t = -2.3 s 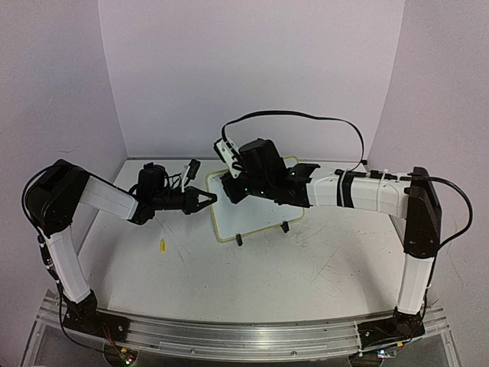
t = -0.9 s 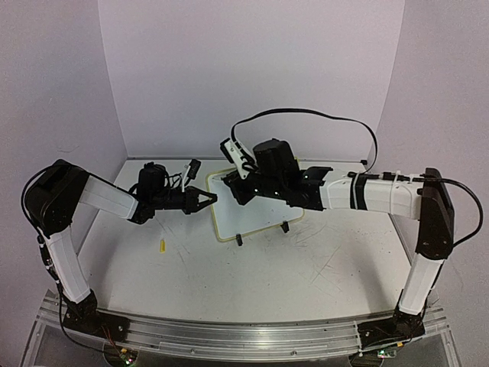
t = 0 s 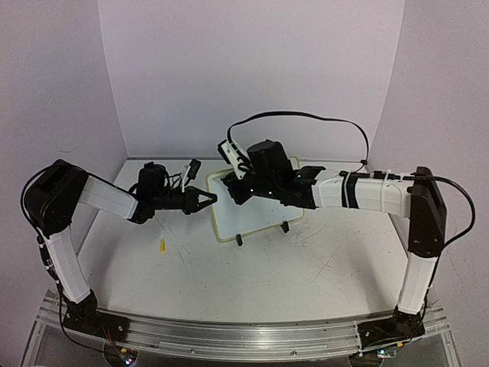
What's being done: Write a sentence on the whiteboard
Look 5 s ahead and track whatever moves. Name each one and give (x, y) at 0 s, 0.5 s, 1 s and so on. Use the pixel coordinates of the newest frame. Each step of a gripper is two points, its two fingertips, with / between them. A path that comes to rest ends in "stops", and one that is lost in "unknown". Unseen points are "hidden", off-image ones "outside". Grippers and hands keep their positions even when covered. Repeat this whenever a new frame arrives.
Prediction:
white marker with yellow ink: (222, 180) (222, 179) (222, 184) (223, 189) (224, 188) (225, 185) (223, 184) (223, 185) (225, 185) (231, 184) (237, 183)
robot's right gripper: (225, 181)/(227, 179) (225, 179)/(227, 178) (226, 180)/(228, 179) (227, 190)/(229, 189) (228, 194)/(229, 193) (228, 186)/(230, 185) (227, 186)/(228, 184) (226, 187)/(228, 186) (229, 186)/(231, 185) (234, 183)/(236, 182) (243, 182)/(245, 181)

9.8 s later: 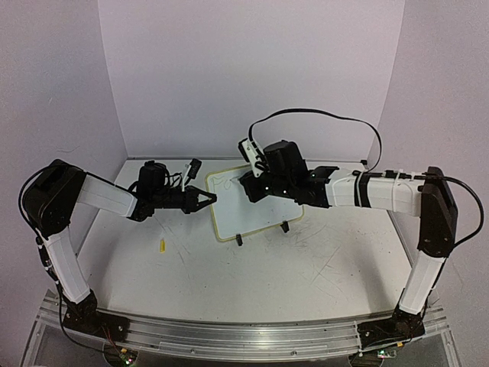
white marker with yellow ink: (238, 179) (238, 179) (239, 184) (242, 188) (246, 172) (248, 173) (248, 177) (247, 176) (245, 176) stops
robot's right gripper: (243, 179)/(245, 179) (243, 180)/(245, 179) (243, 185)/(245, 184) (247, 188)/(249, 187) (251, 169)/(253, 168) (248, 181)/(250, 180) (251, 178)/(253, 176) (250, 178)/(252, 177) (248, 176)/(250, 175) stops

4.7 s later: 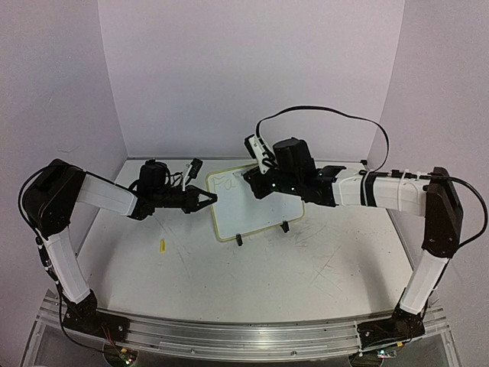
white marker with yellow ink: (242, 175) (243, 174) (244, 177) (244, 177) (245, 179) (245, 183) (246, 189) (249, 176) stops
robot's right gripper: (245, 176)/(247, 175) (247, 175)/(249, 174) (248, 179)/(250, 178) (248, 177)/(250, 176) (248, 178)/(250, 177) (249, 184)/(251, 183) (250, 191)/(252, 190) (254, 177)/(256, 177) stops

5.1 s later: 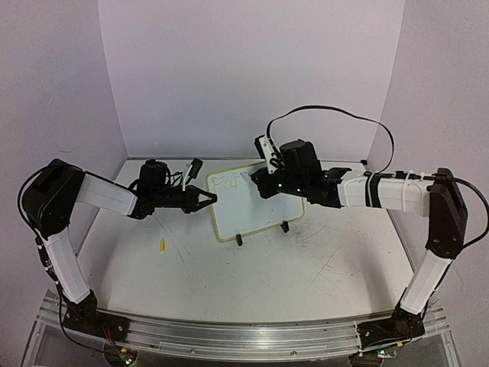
white marker with yellow ink: (250, 176) (251, 180) (251, 187) (256, 184) (256, 182) (252, 181) (249, 180) (253, 177) (258, 172) stops
robot's right gripper: (254, 177)/(256, 176) (255, 182)/(256, 181) (255, 188)/(256, 187) (260, 190)/(262, 189) (254, 178)/(256, 178) (252, 181)/(254, 180) (253, 180)/(255, 179) (260, 179)/(262, 178) (261, 175)/(263, 174) stops

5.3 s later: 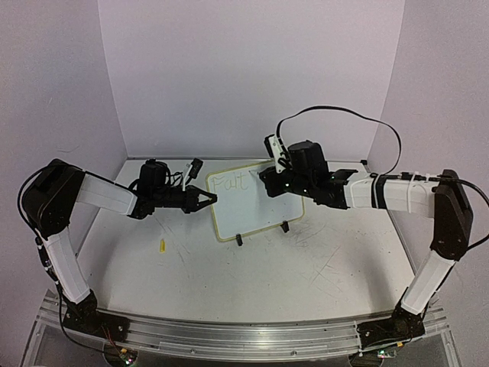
white marker with yellow ink: (258, 174) (258, 183) (258, 186) (258, 181) (259, 178) (262, 177) (264, 180) (264, 181) (265, 184) stops
robot's right gripper: (262, 175)/(264, 174) (262, 185)/(264, 184) (262, 188)/(264, 187) (262, 182)/(264, 181) (263, 179)/(265, 178) (266, 177)/(268, 176) (268, 181)/(270, 181) (268, 183)/(270, 182) (268, 186)/(270, 185) (268, 188)/(271, 188) (270, 174)/(272, 173)

